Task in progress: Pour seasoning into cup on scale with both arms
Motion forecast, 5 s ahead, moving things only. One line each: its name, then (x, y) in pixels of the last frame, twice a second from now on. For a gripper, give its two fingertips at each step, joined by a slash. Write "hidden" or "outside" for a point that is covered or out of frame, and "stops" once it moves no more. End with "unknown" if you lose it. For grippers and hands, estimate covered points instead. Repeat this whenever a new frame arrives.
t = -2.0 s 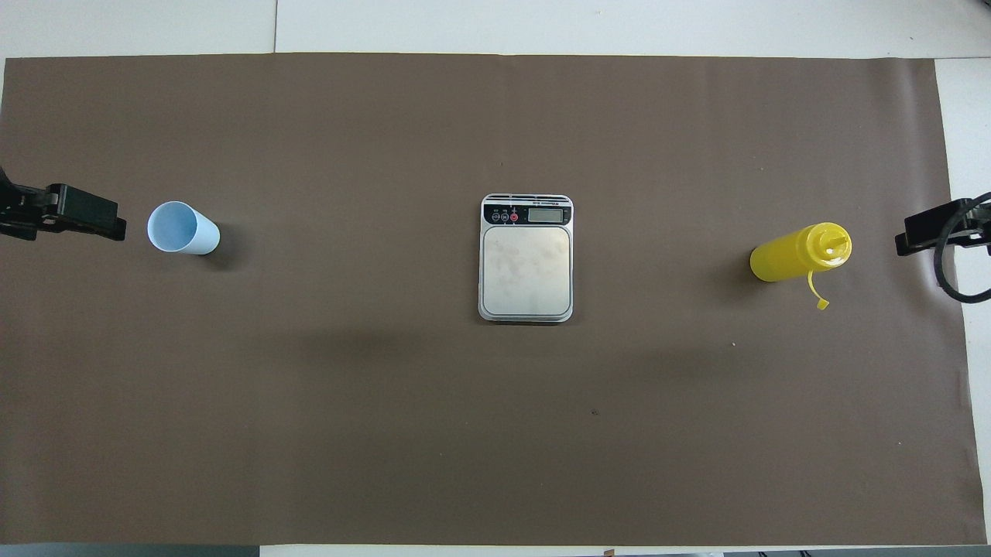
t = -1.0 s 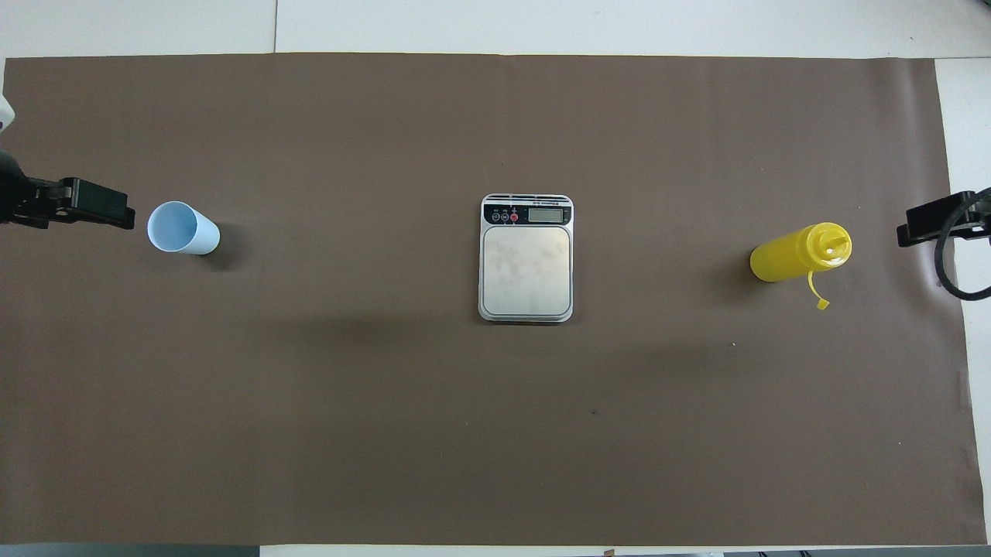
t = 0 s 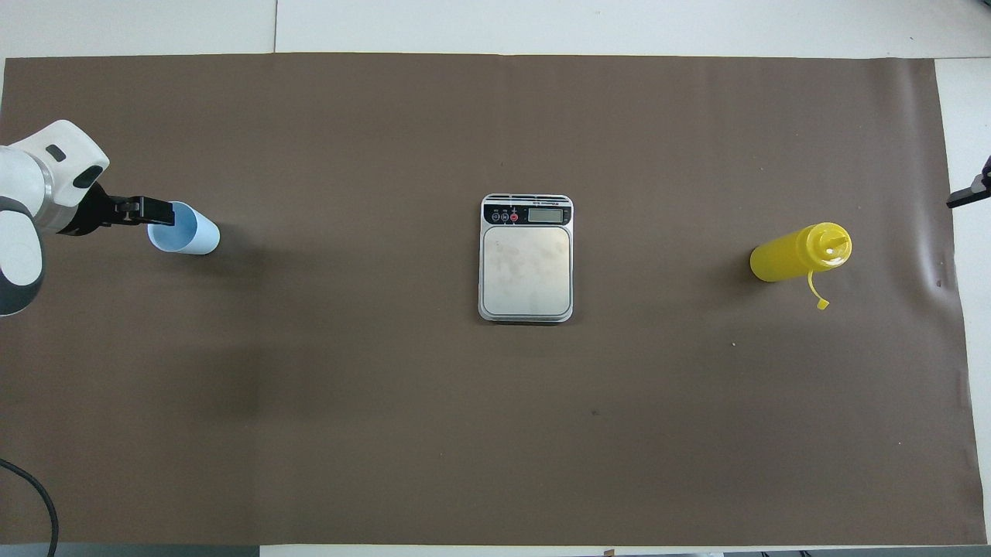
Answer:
light blue cup: (183, 229) (183, 229) (201, 223) (282, 221) (425, 241) (498, 249) (523, 248) stops
yellow squeeze bottle: (801, 252) (801, 252) (801, 252) (801, 252) (801, 252) (801, 252) (798, 250) (786, 240) (751, 210) (680, 211) (624, 229)
robot's left gripper: (165, 216)/(105, 218) (179, 224)/(142, 229) (168, 231)/(167, 231) (268, 221)/(266, 221) (427, 250)/(425, 251) (492, 260)/(491, 260) (500, 252)/(498, 253) (522, 244)/(480, 256) (433, 224)/(370, 239) (279, 218)/(206, 224) (181, 235)/(102, 239)
robot's right gripper: outside/(956, 201) (981, 268)/(961, 202) (931, 257)/(920, 194) (865, 283)/(857, 225) (808, 289)/(803, 233) (791, 277)/(788, 224) (784, 271)/(782, 234) (771, 266)/(769, 229) (752, 239)/(748, 201) (702, 233)/(691, 194) (670, 241)/(651, 205)

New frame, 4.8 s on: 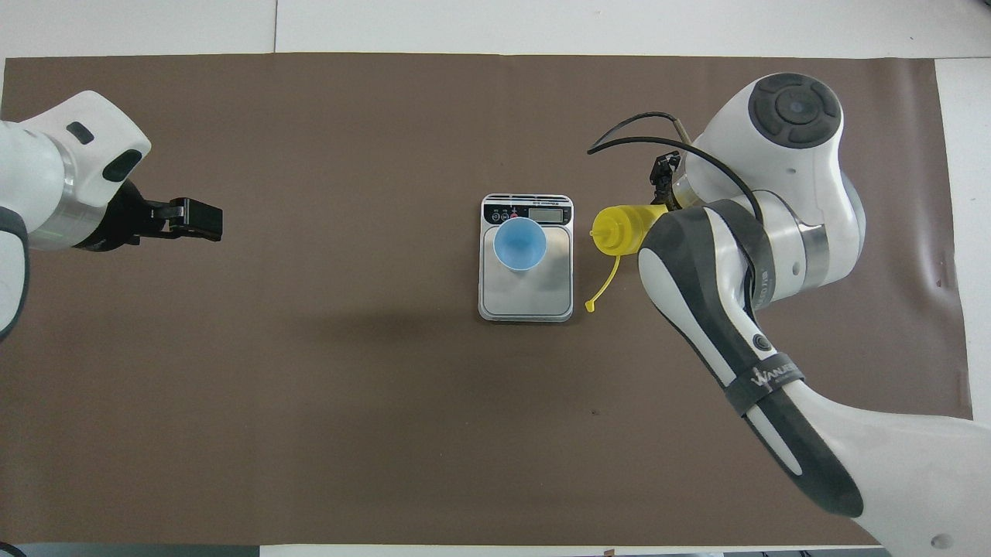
yellow squeeze bottle: (636, 227) (603, 230) (606, 219) hidden hidden (626, 218) (626, 218) (627, 219) (629, 217) (615, 215) (677, 188)
robot's left gripper: (209, 231)/(133, 235) (137, 241)/(55, 243) (106, 254)/(23, 255) stops
robot's right gripper: (674, 240)/(658, 204) (657, 240)/(638, 205) (671, 219)/(656, 183) (673, 228)/(659, 191) (670, 223)/(655, 186) (652, 228)/(634, 192) (652, 229)/(634, 193) (655, 229)/(637, 194) (655, 229)/(637, 194) (665, 221)/(648, 183) (726, 210)/(711, 168)

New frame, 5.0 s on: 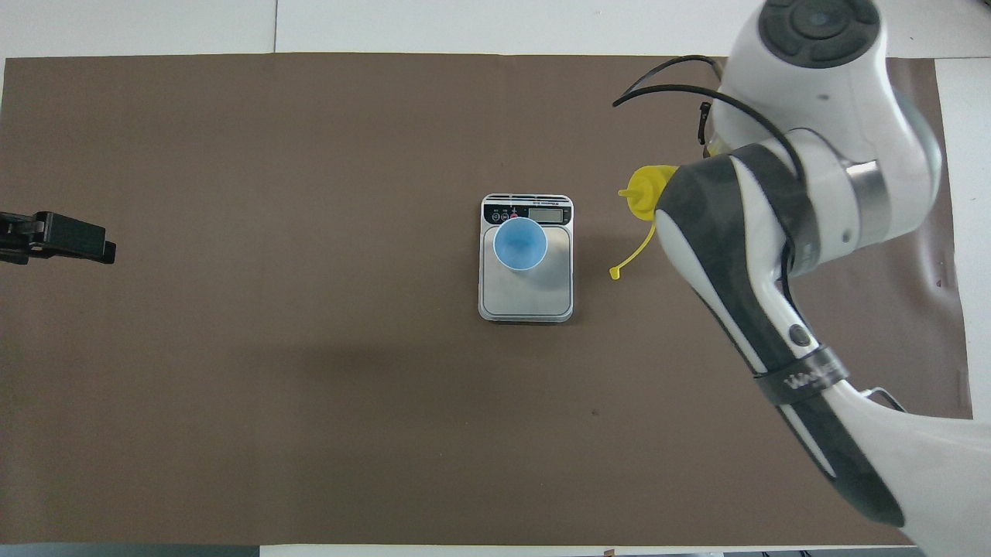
yellow squeeze bottle: (678, 187) (806, 164) (850, 201) (853, 241) (829, 248) (821, 248) stops
robot's right gripper: (727, 210)/(712, 168) (819, 198)/(809, 152) (832, 232)/(831, 188) (830, 264)/(831, 225) (806, 272)/(810, 236) (800, 271)/(804, 234) (850, 270)/(849, 209) (948, 279)/(925, 203) (941, 283)/(878, 228) (969, 270)/(881, 257) (948, 277)/(861, 263)

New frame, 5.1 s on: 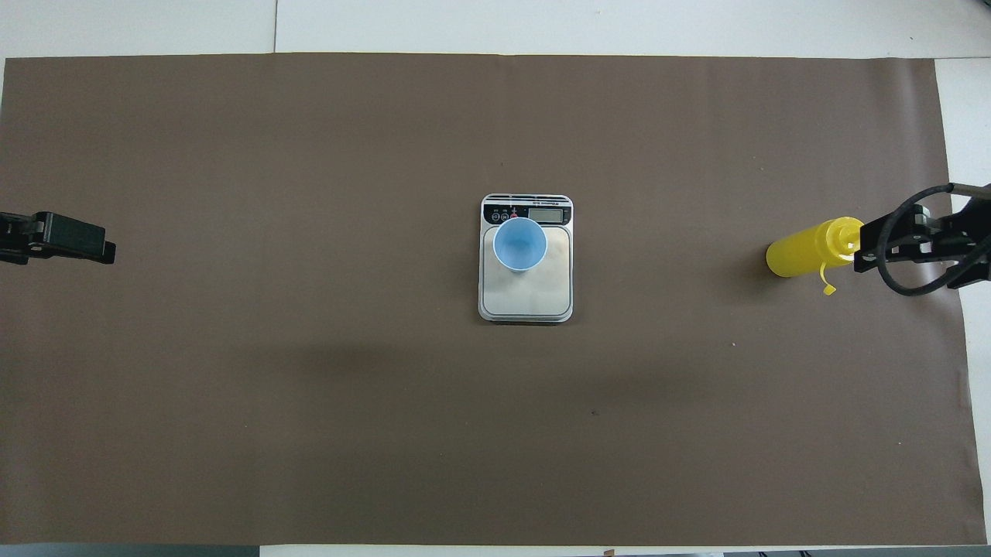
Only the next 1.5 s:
robot's right gripper: (950, 277)/(862, 262) (982, 274)/(893, 256) outside/(904, 259) (989, 259)/(904, 245)

